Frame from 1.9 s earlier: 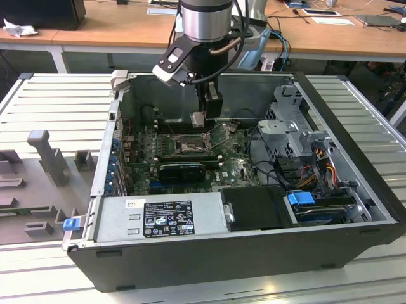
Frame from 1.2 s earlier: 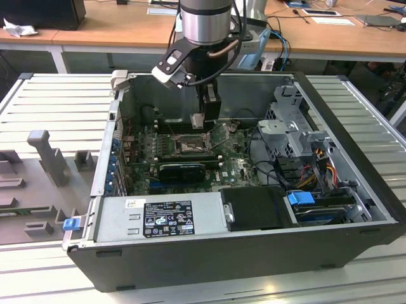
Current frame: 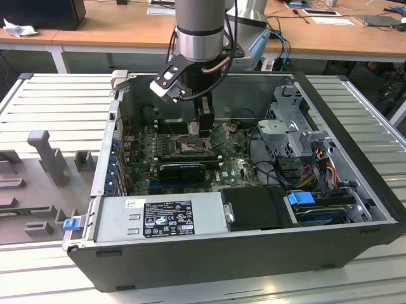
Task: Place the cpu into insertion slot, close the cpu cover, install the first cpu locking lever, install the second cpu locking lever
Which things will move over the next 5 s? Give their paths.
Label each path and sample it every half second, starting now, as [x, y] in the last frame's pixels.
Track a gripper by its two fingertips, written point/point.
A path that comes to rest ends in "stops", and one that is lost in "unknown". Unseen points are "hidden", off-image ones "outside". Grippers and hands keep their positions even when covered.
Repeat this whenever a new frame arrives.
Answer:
square silver CPU: [197, 129] [196, 131] [195, 134] [192, 136] [191, 138] [191, 140] stops
gripper: [204, 137]/[201, 124] [203, 140]/[200, 127] [202, 142]/[199, 129] [198, 143]/[196, 131] [196, 145]/[194, 133] [195, 149]/[193, 136] [194, 150]/[193, 137] stops

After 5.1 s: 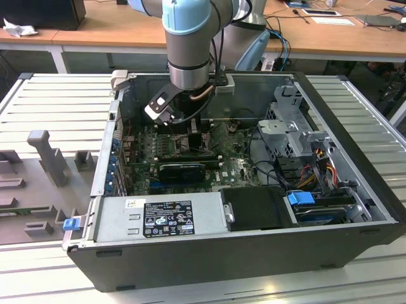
gripper: [194, 152]/[193, 138] [194, 151]/[193, 137] [194, 150]/[193, 136] [194, 147]/[193, 138] [194, 142]/[194, 142] [194, 141]/[194, 141] [194, 140]/[194, 140] stops

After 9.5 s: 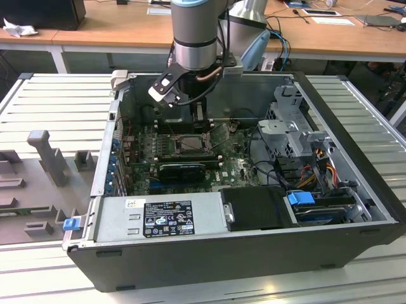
gripper: [198, 134]/[198, 133] [199, 132]/[199, 132] [200, 130]/[200, 130] [202, 129]/[202, 129] [204, 129]/[204, 129] [210, 129]/[210, 129] [213, 129]/[213, 129] [215, 129]/[215, 128] [218, 129]/[218, 128] [221, 128]/[220, 128] [223, 128]/[223, 128]

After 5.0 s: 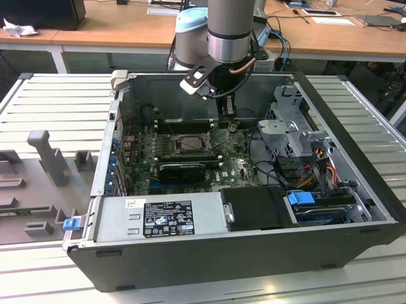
gripper: [223, 128]/[223, 128] [226, 128]/[226, 128] [228, 128]/[228, 128] [230, 128]/[230, 128] [231, 128]/[231, 128] [233, 128]/[233, 128] [235, 128]/[235, 128] [236, 128]/[236, 128] [237, 129]/[237, 129] stops

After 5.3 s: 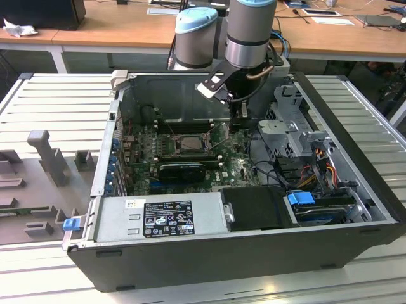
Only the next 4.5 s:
metal CPU socket cover: [218, 136] [217, 134] [215, 133] [213, 132] [210, 131] [206, 131] [201, 133] [194, 141] stops
gripper: [234, 131]/[234, 131] [233, 131]/[233, 131] [230, 131]/[230, 131] [228, 131]/[228, 131] [223, 131]/[223, 131] [218, 131]/[218, 131] [210, 132]/[210, 132] [205, 134]/[205, 134] [200, 138]/[200, 138] [191, 139]/[191, 139]

